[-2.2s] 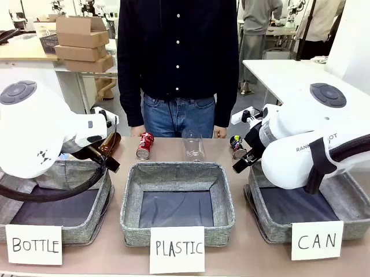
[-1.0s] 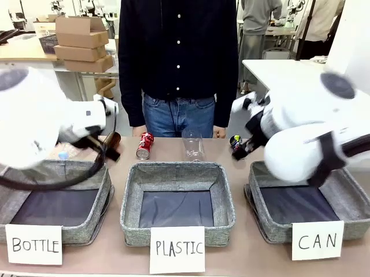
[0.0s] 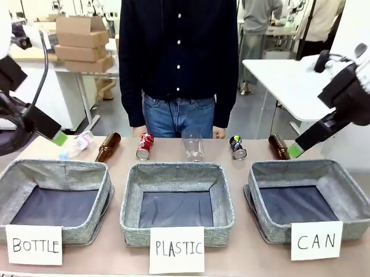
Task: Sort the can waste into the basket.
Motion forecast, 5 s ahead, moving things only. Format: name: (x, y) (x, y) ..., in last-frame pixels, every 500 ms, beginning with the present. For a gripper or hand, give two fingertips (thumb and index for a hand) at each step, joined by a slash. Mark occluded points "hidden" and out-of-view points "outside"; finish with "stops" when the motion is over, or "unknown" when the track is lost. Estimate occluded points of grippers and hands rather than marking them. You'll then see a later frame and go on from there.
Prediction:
large clear plastic bottle: (194, 146) (194, 146) (194, 146) (191, 128) (185, 38) (183, 19) (176, 132) (176, 202) (179, 203) stops
hand on the left: (145, 137)/(140, 143) (143, 137)/(139, 143) (143, 137)/(138, 142) (142, 136)/(138, 142) (142, 136)/(138, 142) (142, 136)/(137, 141) (139, 135)/(134, 138) (136, 135)/(132, 137) (135, 135)/(130, 138) (132, 136)/(128, 140) (131, 137)/(126, 141)
hand on the right: (214, 137)/(219, 140) (212, 136)/(216, 138) (198, 124)/(205, 132) (180, 118)/(198, 129) (177, 35)/(192, 43) (175, 20)/(193, 13) (168, 122)/(188, 125) (175, 167)/(189, 180) (187, 151)/(197, 161) (195, 143)/(202, 149) (206, 135)/(211, 138)
robot's left gripper: (63, 141)/(33, 126) (44, 92)/(42, 105) (7, 50)/(36, 91) (19, 62)/(41, 101) (24, 61)/(44, 99) (99, 94)/(87, 112) (108, 96)/(94, 114) (106, 96)/(92, 114) (105, 97)/(92, 114) (108, 99)/(94, 116) (145, 120)/(127, 131)
robot's right gripper: (314, 140)/(292, 151) (341, 146)/(330, 127) (369, 114)/outside (364, 117)/outside stops

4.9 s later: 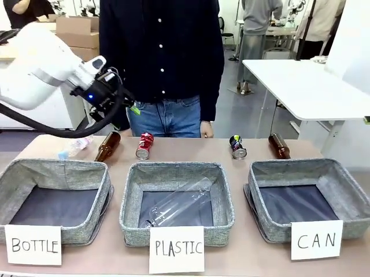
crushed red can: (145, 146) (145, 146) (145, 146) (144, 142) (143, 137) (142, 132) (89, 107) (62, 101) (128, 109) (254, 139) (322, 187)
brown glass bottle: (280, 148) (280, 148) (280, 148) (255, 112) (224, 67) (193, 22) (185, 11) (187, 10) (194, 9) (197, 8) (190, 5)
hand on the left: (131, 137)/(126, 141) outside outside outside outside outside (146, 137)/(141, 143) (147, 137)/(143, 143) (151, 137)/(146, 143) (154, 137)/(149, 143) outside
hand on the right: (202, 137)/(207, 140) (219, 126)/(229, 130) (236, 116)/(250, 121) (224, 87)/(238, 88) (205, 53)/(217, 50) (186, 19)/(196, 12) (181, 11)/(189, 2) (183, 10)/(191, 2) (190, 10)/(198, 1) (194, 8)/(202, 0) (187, 5)/(194, 0)
robot's left gripper: (140, 115)/(122, 128) (153, 134)/(133, 141) (158, 146)/(139, 151) (151, 150)/(147, 150) (151, 150)/(146, 151) (149, 145)/(148, 145) (111, 112)/(111, 112) (70, 121)/(70, 121) (136, 127)/(136, 127) (298, 141)/(298, 141) (339, 208)/(339, 208)
robot's right gripper: (367, 119)/outside (367, 119)/outside (367, 119)/outside (367, 119)/outside (367, 119)/outside (367, 119)/outside (367, 119)/outside (367, 119)/outside outside outside outside

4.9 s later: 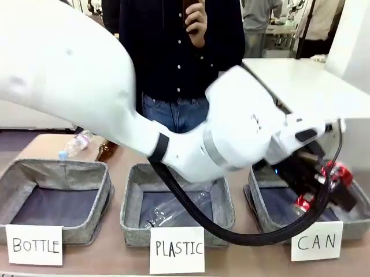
crushed red can: (323, 188) (321, 184) (320, 180) (314, 178) (312, 208) (312, 215) stops
brown glass bottle: (191, 5) (189, 5) (188, 5) (186, 5) (186, 5) (186, 5) (185, 5) (184, 4) (177, 3) (154, 15) (104, 90)
hand on the left: outside outside outside outside outside outside (146, 136)/(141, 142) (162, 80)/(161, 81) (179, 6)/(184, 4) (162, 17)/(162, 26) (117, 93)/(105, 104)
hand on the right: (187, 5)/(194, 0) (186, 5)/(193, 0) (184, 5)/(192, 0) (183, 5)/(191, 0) (183, 5)/(190, 0) (183, 5)/(190, 0) (182, 5)/(189, 0) (181, 7)/(188, 1) (180, 19)/(186, 14) (199, 80)/(205, 85) (213, 136)/(218, 138)
robot's left gripper: (340, 208)/(340, 208) (341, 192)/(341, 192) (339, 194)/(331, 190) (335, 194)/(317, 185) (322, 189)/(295, 176) (322, 187)/(294, 174) (275, 150)/(245, 147) (133, 116)/(118, 133) (47, 73)/(52, 107) (71, 81)/(69, 112) (68, 81)/(66, 112)
robot's right gripper: outside outside outside outside outside outside outside outside (344, 139)/(350, 83) (348, 136)/(357, 80) (348, 136)/(357, 80)

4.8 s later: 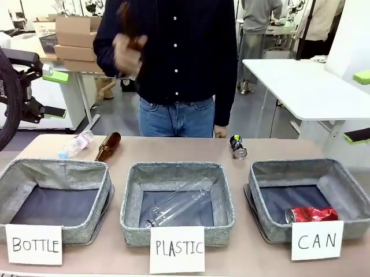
crushed black can: (238, 147) (238, 147) (238, 147) (238, 147) (238, 147) (238, 147) (238, 147) (239, 147) (239, 147) (240, 147) (248, 134)
brown glass bottle: (130, 35) (66, 173) (60, 204) (67, 208) stops
brown glass bottle: (108, 148) (108, 148) (108, 148) (108, 148) (108, 148) (107, 148) (107, 148) (108, 131) (110, 102) (113, 73) (53, 172)
hand on the left: (145, 39)/(139, 55) (76, 174)/(54, 177) (102, 161)/(88, 164) (141, 125)/(137, 132) (135, 137)/(130, 143) (133, 139)/(126, 143) (122, 145)/(105, 146) (119, 129)/(98, 132) (123, 99)/(101, 105) (126, 68)/(104, 78) (61, 168)/(38, 174)
hand on the right: (216, 136)/(220, 138) (209, 136)/(214, 138) (203, 136)/(209, 139) (199, 137)/(205, 139) (200, 137)/(205, 139) (202, 137)/(207, 139) (208, 137)/(212, 139) (209, 137)/(214, 139) (208, 137)/(213, 140) stops
robot's right gripper: (348, 136)/(357, 80) (346, 139)/(353, 84) (279, 148)/(251, 130) (270, 136)/(244, 125) (261, 136)/(237, 131) (252, 139)/(230, 140) (247, 145)/(227, 145) (244, 147)/(230, 146) (241, 149)/(232, 149) (240, 149)/(235, 148) (244, 137)/(238, 136)

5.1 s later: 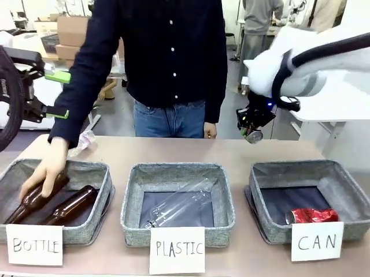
crushed black can: (250, 131) (330, 176) (334, 183) (334, 182) (336, 179) (325, 171) (310, 181) (289, 197) (295, 199) stops
brown glass bottle: (38, 198) (43, 205) stops
small plastic bottle with blue cap: (77, 145) (77, 145) (77, 145) (77, 145) (77, 145) (76, 144) (116, 127) (162, 25) (171, 2) (147, 192) (144, 206)
hand on the left: (45, 195)/(21, 200) (60, 157)/(29, 170) (143, 137)/(138, 143) (134, 138)/(129, 144) (127, 138)/(119, 143) (95, 141)/(71, 142) (125, 127)/(103, 130) (163, 26)/(154, 25) (168, 7)/(161, 0) (159, 181)/(132, 193) (154, 156)/(138, 173)
robot's right gripper: (248, 133)/(242, 133) (317, 179)/(313, 181) (326, 189)/(324, 191) (327, 188)/(323, 194) (331, 184)/(324, 195) (316, 165)/(295, 170) (307, 181)/(281, 184) (303, 197)/(274, 199) (294, 192)/(265, 191) (281, 175)/(262, 162) (293, 145)/(304, 113)

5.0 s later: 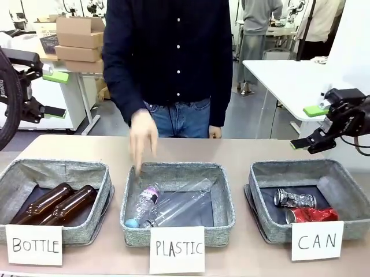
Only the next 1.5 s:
hand on the left: (154, 156)/(138, 173) (144, 145)/(134, 155) (135, 139)/(131, 144) (132, 140)/(128, 145)
hand on the right: (210, 137)/(215, 139) (204, 137)/(209, 139) stops
robot's right gripper: (293, 145)/(304, 113) (292, 153)/(297, 124) stops

